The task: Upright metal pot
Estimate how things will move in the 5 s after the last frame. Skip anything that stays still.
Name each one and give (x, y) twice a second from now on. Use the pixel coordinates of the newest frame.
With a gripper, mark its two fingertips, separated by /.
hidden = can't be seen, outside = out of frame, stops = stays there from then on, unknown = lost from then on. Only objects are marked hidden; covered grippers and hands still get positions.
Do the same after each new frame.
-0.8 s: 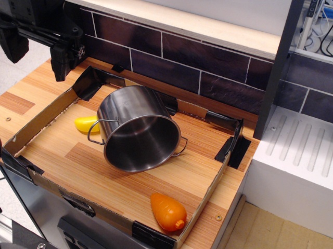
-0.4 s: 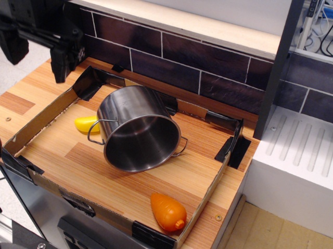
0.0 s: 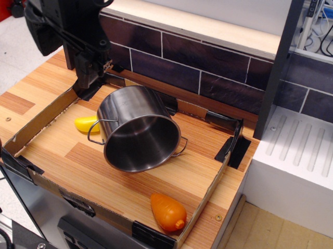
stainless steel pot: (137, 128) (137, 128) (137, 128) (137, 128) (137, 128) (137, 128) (140, 128) (151, 126) (166, 125) (165, 127) (162, 124)
black robot gripper: (45, 54)/(84, 87) (81, 75)/(117, 115) (94, 100)/(136, 136) (98, 105)/(134, 142) (92, 109)/(127, 146) (91, 113)/(125, 149) (96, 118)/(122, 147) (109, 116)/(128, 135) (125, 108)/(144, 122) (120, 113)/(139, 124) (112, 116)/(131, 124)

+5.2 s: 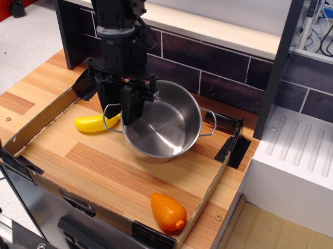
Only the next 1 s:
stainless steel pot: (161, 122) (150, 132) (147, 135)
black robot gripper: (109, 117)/(128, 123) (102, 113)/(128, 124) (104, 109)/(139, 127)

